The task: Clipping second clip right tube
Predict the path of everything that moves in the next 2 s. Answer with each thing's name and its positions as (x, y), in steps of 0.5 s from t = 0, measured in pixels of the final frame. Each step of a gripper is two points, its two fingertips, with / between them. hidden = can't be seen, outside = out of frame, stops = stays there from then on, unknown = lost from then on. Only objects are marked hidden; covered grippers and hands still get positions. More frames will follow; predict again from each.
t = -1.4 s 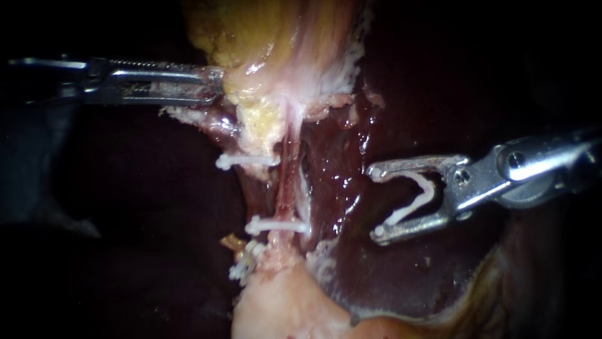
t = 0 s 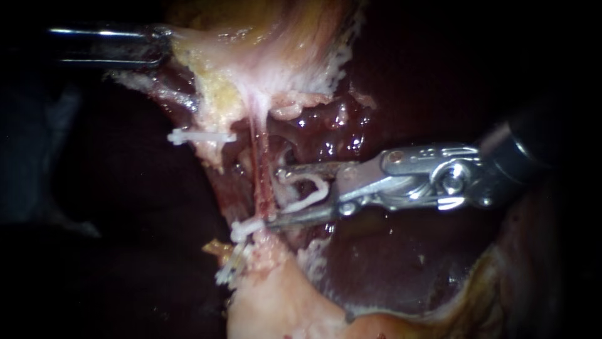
white surgical clip: (301, 196) (277, 214) (253, 232) (244, 236) (241, 236)
right gripper: (280, 173)/(268, 224) (251, 194)/(243, 244) (221, 214)/(218, 263) (210, 228)/(209, 256) (206, 234)/(206, 248)

